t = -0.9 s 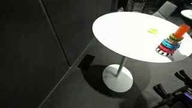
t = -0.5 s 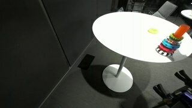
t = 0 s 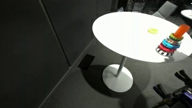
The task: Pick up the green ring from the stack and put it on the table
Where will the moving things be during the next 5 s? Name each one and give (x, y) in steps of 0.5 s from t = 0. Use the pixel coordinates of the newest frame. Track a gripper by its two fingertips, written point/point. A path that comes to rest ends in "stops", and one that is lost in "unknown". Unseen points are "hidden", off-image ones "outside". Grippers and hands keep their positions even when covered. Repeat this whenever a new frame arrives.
black robot gripper: outside (190, 37)/(191, 32) (188, 39)/(189, 32) (186, 37)/(188, 31) (184, 39)/(185, 32) (180, 39)/(182, 32) (176, 40)/(180, 32) (175, 38)/(178, 31) (175, 38)/(178, 32) (175, 39)/(177, 33) (176, 36)/(178, 31)

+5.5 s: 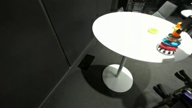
green bumpy ring: (179, 29) (184, 20) (189, 18) (191, 22) (190, 29) (186, 35) (183, 40) (180, 45) (178, 48) stops
black robot gripper: (178, 32)/(181, 26) (183, 24)/(185, 18) outside outside outside outside (181, 40)/(183, 36) (182, 41)/(182, 37) (184, 40)/(181, 35) outside outside

